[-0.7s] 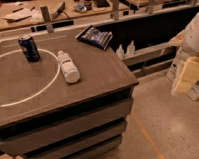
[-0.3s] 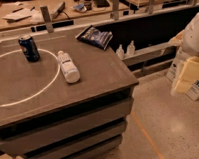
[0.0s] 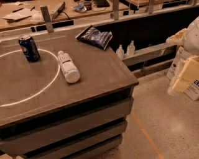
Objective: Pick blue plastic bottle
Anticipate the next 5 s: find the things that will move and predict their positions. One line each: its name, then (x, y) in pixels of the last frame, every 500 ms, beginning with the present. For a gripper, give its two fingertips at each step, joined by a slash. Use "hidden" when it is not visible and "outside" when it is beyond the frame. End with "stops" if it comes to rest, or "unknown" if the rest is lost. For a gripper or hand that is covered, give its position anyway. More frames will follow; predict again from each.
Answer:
robot gripper: (170, 93)/(167, 41) (154, 93)/(156, 44) (138, 90)/(146, 44) (123, 87)/(135, 43) (107, 83)/(125, 43) (87, 86)/(112, 50) (72, 88)/(100, 53) (61, 91)/(91, 57) (55, 90)/(87, 60) (52, 88)/(83, 62) (58, 80)/(76, 66)

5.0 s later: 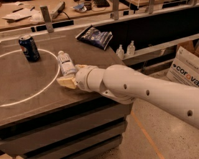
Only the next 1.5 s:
clear plastic bottle with blue-white label: (68, 67) (67, 66) (68, 64) (70, 60)
robot gripper: (58, 80)/(76, 66) (60, 77)/(75, 66) (63, 73)/(76, 63) (66, 68)/(78, 58)

